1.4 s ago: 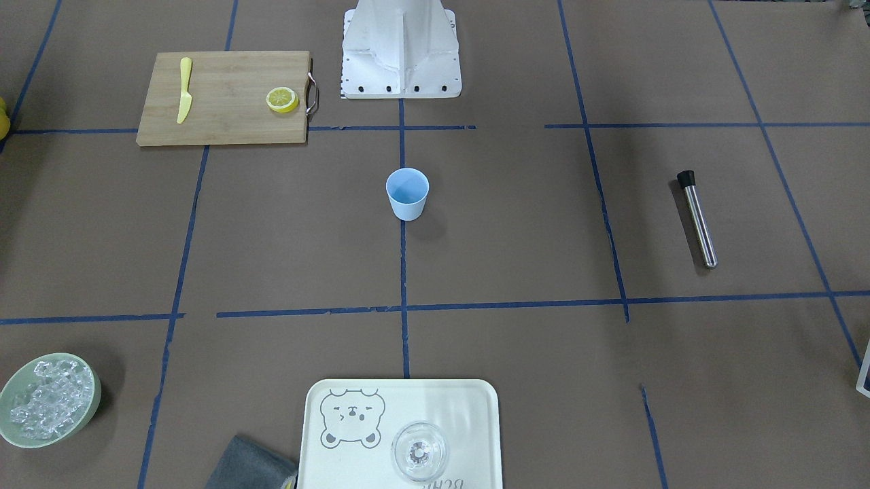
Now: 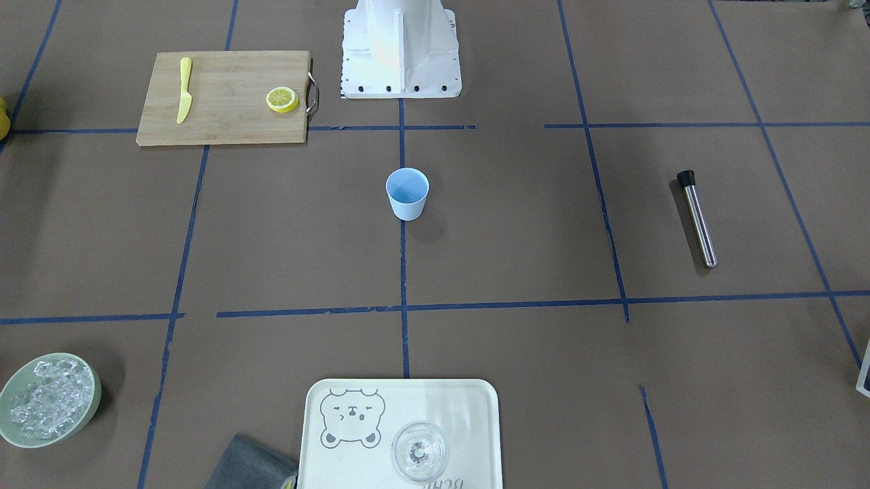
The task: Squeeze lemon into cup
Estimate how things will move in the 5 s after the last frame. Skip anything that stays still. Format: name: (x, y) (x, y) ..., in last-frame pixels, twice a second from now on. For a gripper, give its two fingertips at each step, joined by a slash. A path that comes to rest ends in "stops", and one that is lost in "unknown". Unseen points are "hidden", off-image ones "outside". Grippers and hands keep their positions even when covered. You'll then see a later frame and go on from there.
robot's left gripper: outside outside/(851, 217) outside/(817, 231) (837, 251)/(777, 237) (789, 251)/(733, 238) (786, 253)/(731, 239) stops
robot's right gripper: outside (15, 217)/outside (120, 182)/(76, 181) (205, 143)/(161, 142) (261, 120)/(219, 120) (296, 110)/(254, 109) (305, 101)/(264, 100) stops

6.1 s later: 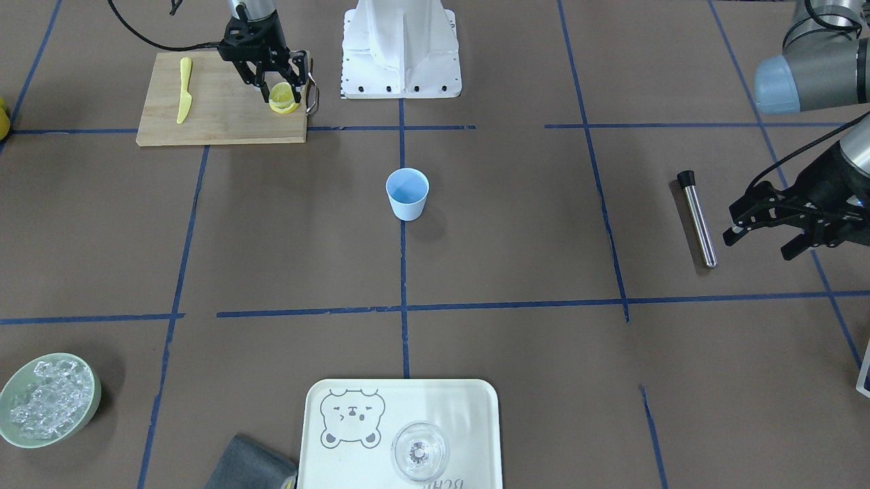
yellow lemon slice: (281, 94) (275, 93) (275, 98) (306, 118) (350, 145) (387, 168) (396, 175) (405, 181) (406, 186) (406, 191) (406, 196)
robot's left gripper: (782, 256)/(727, 242) (782, 256)/(727, 241) (780, 256)/(726, 242) (780, 257)/(725, 243) (780, 258)/(726, 244) (779, 259)/(725, 245) (778, 260)/(724, 246) (777, 261)/(723, 247) (777, 262)/(723, 248) (750, 266)/(698, 254) (759, 261)/(709, 254)
robot's right gripper: (297, 102)/(270, 101) (292, 99)/(265, 98) (288, 103)/(259, 101) (320, 122)/(295, 120) (361, 155)/(335, 153) (407, 177)/(381, 174) (420, 186)/(393, 182) (423, 185)/(392, 181) (431, 181)/(384, 175) (408, 179)/(359, 173) (329, 198)/(273, 194)

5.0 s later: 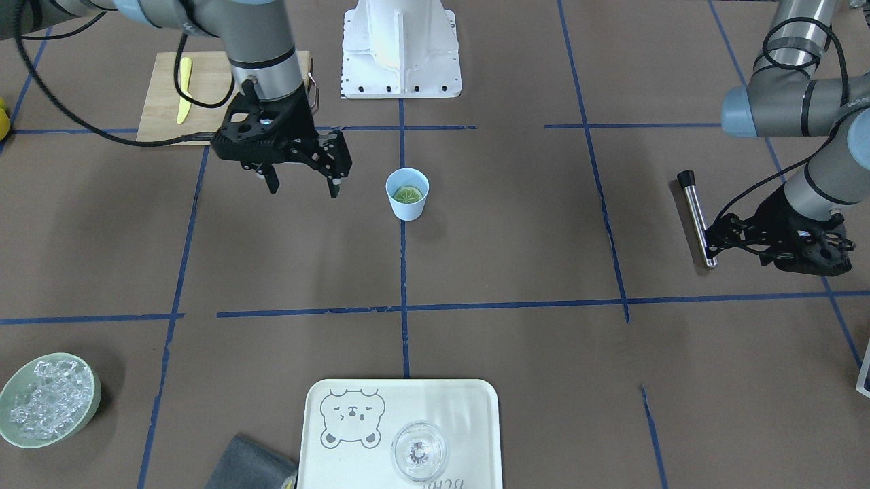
robot's left gripper: (759, 261)/(709, 255) (764, 252)/(715, 248) (749, 249)/(702, 244) (739, 246)/(693, 242) (739, 246)/(694, 242) (738, 245)/(693, 242) (731, 244)/(686, 240) (726, 242)/(685, 239) (710, 242)/(696, 241) (710, 235)/(696, 233) (721, 248)/(704, 246)
robot's right gripper: (334, 196)/(279, 192) (199, 230)/(133, 229) (44, 244)/outside outside outside outside outside outside outside outside outside

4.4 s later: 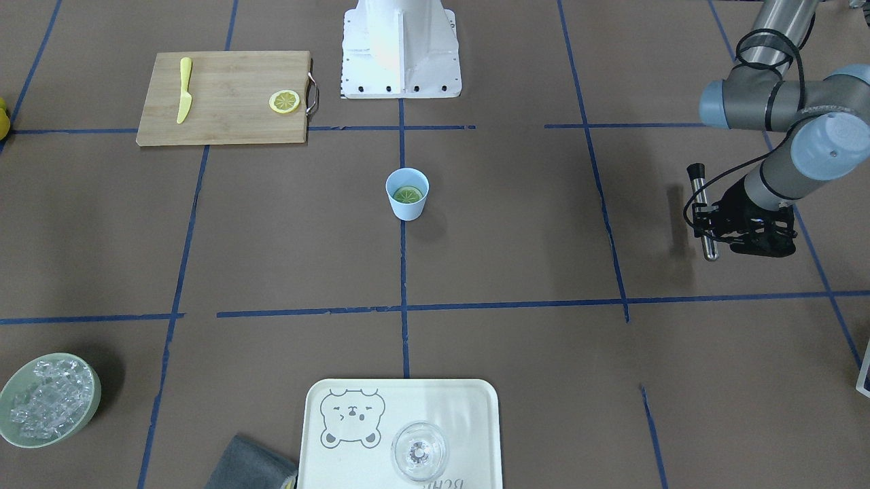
steel muddler with black tip: (703, 212) (708, 225) (685, 225) (590, 194) (496, 164) (483, 153) (469, 141) (456, 133) (442, 140) (428, 146) (416, 153)
robot's left gripper: (710, 236)/(696, 234) (719, 246)/(702, 243) (718, 245)/(698, 244) (632, 226)/(611, 222) (514, 174)/(496, 168) (492, 144)/(474, 137) (499, 128)/(479, 125) (472, 126)/(452, 123) (449, 136)/(430, 131) (433, 144)/(415, 139) (418, 150)/(401, 145)

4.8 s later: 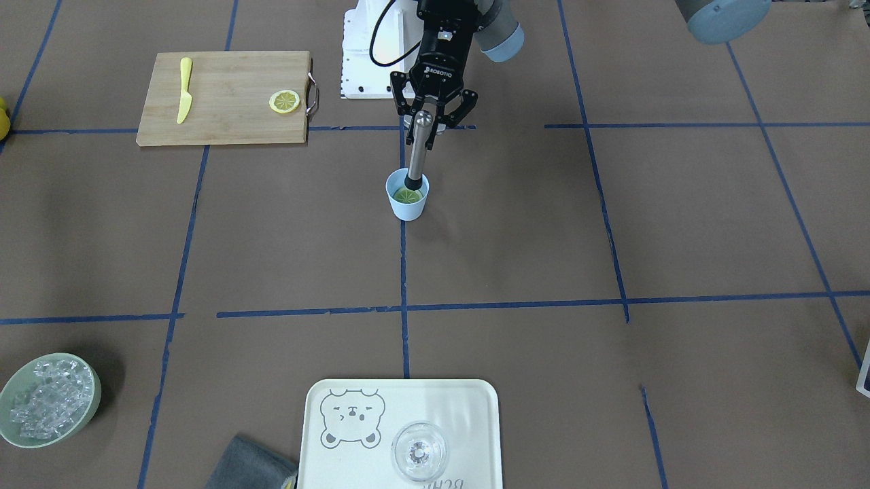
steel muddler with black tip: (419, 151) (412, 159) (410, 163) (410, 167) (407, 164) (402, 146) (409, 136) (433, 135) (482, 144) (560, 166) (638, 188)
robot's left gripper: (421, 149)/(404, 144) (417, 155)/(400, 151) (412, 163)/(396, 159) (413, 167)/(397, 163) (412, 161)/(396, 157) (407, 144)/(390, 139) (410, 127)/(392, 120) (440, 130)/(423, 121) (476, 151)/(460, 140) (563, 186)/(545, 177) (643, 205)/(626, 199)

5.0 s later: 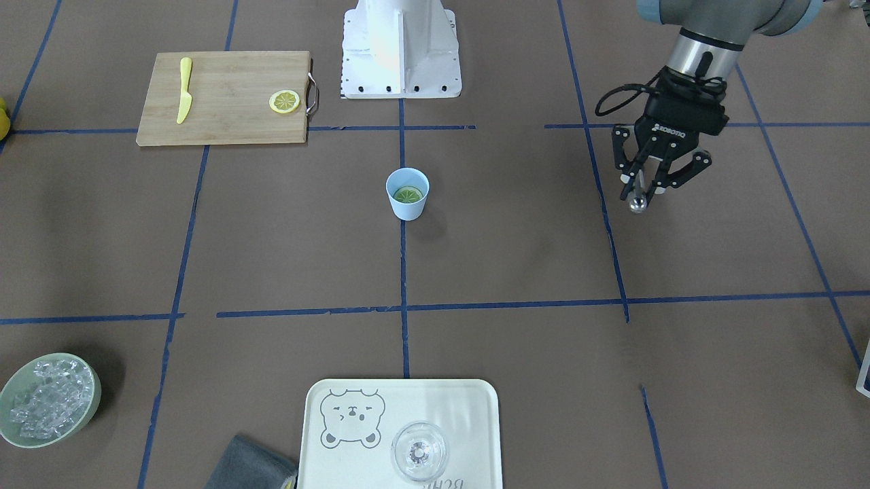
steel muddler with black tip: (636, 187) (674, 196) (711, 205) (713, 210) (715, 216) (717, 221) (715, 221) stops
robot's left gripper: (640, 205)/(623, 199) (693, 220)/(676, 217) (723, 228)/(706, 228) (737, 233)/(721, 234) (735, 239)/(720, 240) (731, 244)/(716, 245) (724, 242)/(710, 244) (725, 241)/(709, 242) (742, 240)/(694, 243) (750, 246)/(699, 247) (825, 257)/(767, 253)

